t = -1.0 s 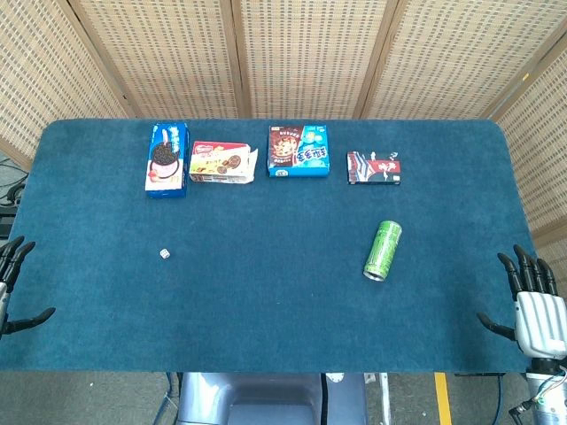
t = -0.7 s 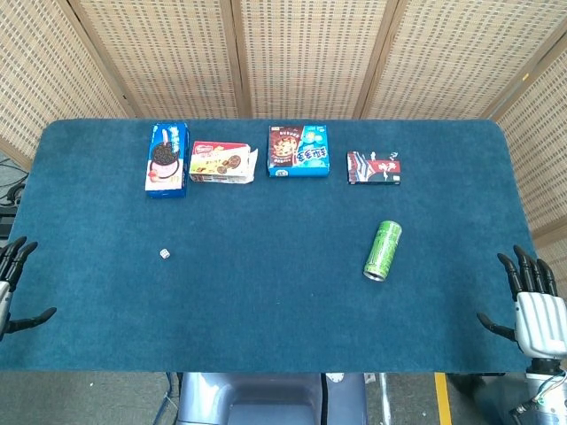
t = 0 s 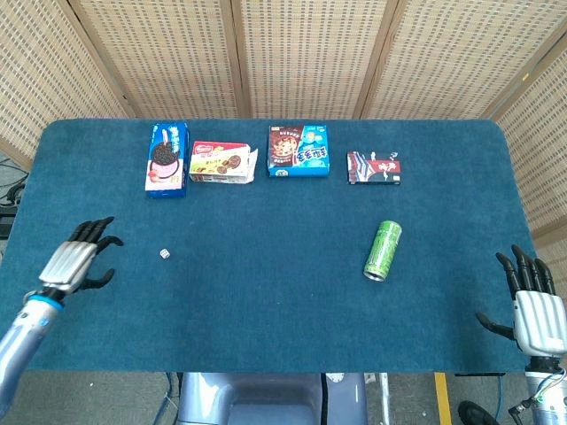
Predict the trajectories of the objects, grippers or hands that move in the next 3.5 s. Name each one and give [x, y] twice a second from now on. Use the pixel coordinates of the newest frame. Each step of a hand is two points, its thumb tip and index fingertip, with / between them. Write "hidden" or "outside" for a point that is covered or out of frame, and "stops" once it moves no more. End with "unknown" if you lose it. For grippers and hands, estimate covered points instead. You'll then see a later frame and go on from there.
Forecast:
small white die: [165, 253] [165, 253] [165, 253] [165, 253] [166, 253] [175, 238] [204, 236] [271, 224]
left robot hand: [113, 270]/[122, 243] [148, 261]/[158, 239] [158, 260]/[167, 241] [163, 258]/[167, 248] [165, 258]/[167, 249] [173, 243]/[175, 233] [181, 245]/[186, 217] [171, 245]/[174, 184]

